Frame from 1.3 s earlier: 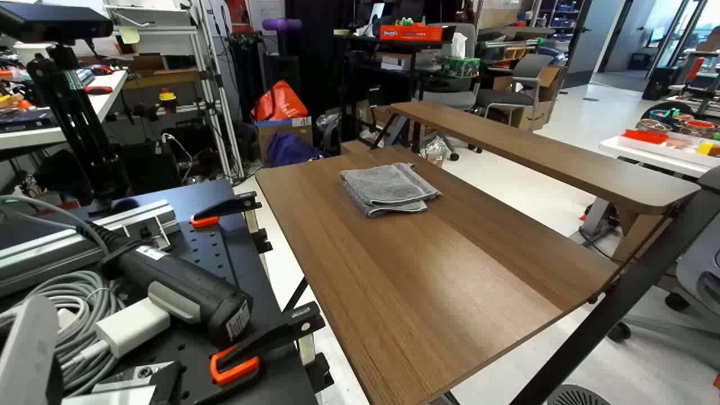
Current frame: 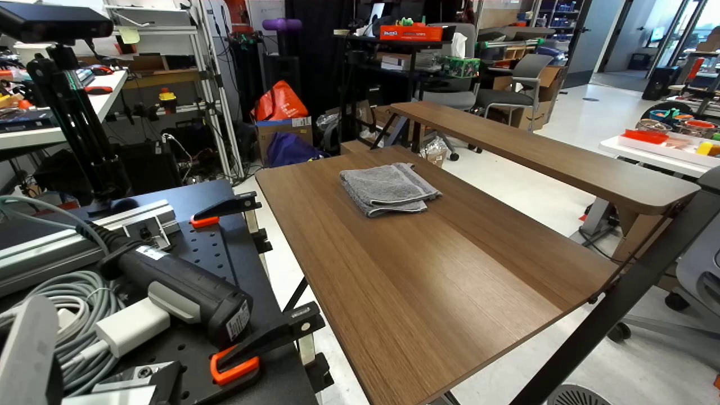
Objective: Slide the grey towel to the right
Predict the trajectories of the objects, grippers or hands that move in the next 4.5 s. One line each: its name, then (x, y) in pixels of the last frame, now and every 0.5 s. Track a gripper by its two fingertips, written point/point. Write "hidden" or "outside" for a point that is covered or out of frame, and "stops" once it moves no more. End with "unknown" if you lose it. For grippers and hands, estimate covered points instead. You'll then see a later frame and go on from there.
grey towel: (389, 188) (389, 188) (389, 188) (389, 188) (389, 188) (389, 188) (390, 189) (398, 194) (422, 213) (445, 242)
gripper: outside outside (321, 68)/(290, 54) (350, 125)/(321, 107) (367, 153)/(340, 137) (376, 175)/(351, 159) (384, 191)/(360, 174) (389, 205)/(366, 187) (414, 227)/(390, 204) (429, 259)/(409, 226)

